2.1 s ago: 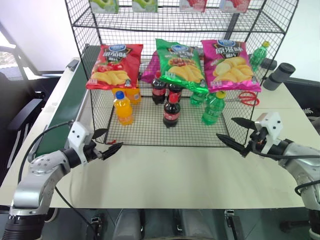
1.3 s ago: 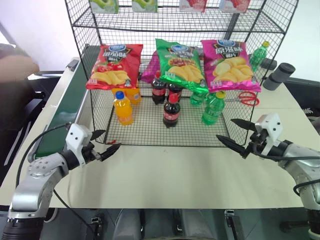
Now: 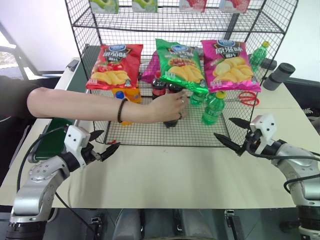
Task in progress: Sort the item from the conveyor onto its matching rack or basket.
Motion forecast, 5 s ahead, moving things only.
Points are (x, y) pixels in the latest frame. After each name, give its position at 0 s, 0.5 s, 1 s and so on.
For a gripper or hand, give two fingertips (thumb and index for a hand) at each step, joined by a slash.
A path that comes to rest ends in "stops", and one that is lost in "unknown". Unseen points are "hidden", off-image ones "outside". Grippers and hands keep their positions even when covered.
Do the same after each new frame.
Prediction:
cola bottle with red cap: (171, 111) (156, 124) (30, 47) (71, 41) (84, 47) (81, 49) (78, 56) (74, 63) (70, 71) (65, 79) (59, 89)
left gripper: (104, 130)/(121, 143) (105, 130)/(121, 143) (92, 127)/(111, 137) (63, 124)/(87, 127) (45, 125)/(71, 124) (42, 125)/(70, 123) (43, 127)/(70, 124) stops
right gripper: (229, 119)/(214, 133) (228, 118)/(213, 133) (212, 118)/(198, 133) (187, 115)/(173, 131) (180, 112)/(165, 127) (181, 110)/(166, 125) (178, 113)/(164, 129) (174, 117)/(161, 132) (170, 119)/(158, 137) (168, 120)/(155, 138) (167, 120)/(154, 139)
human hand: (171, 100)/(183, 93) (142, 108)/(153, 101) outside (57, 23)/(65, 21) (71, 26)/(82, 23) outside outside outside outside outside outside

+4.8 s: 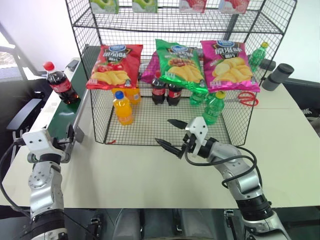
cola bottle with red cap: (62, 85) (56, 95) (49, 106) (45, 119) (42, 126) (56, 100) (126, 128) (146, 135) (151, 130) (160, 122) (169, 112)
left gripper: (45, 127)/(71, 124) (43, 127)/(70, 125) (40, 127)/(66, 125) (41, 128)/(66, 127) (44, 132)/(64, 131) (58, 113)/(80, 112) (120, 135)/(138, 148) (140, 139)/(154, 156) (137, 138)/(149, 157) (129, 136)/(141, 154) (124, 132)/(137, 149)
right gripper: (167, 120)/(154, 139) (166, 121)/(154, 139) (163, 125)/(153, 146) (162, 127)/(151, 148) (161, 128)/(150, 149) (160, 120)/(150, 143) (155, 116)/(146, 137) (150, 123)/(140, 144) (155, 121)/(145, 138) (165, 115)/(154, 128) (175, 106)/(162, 116)

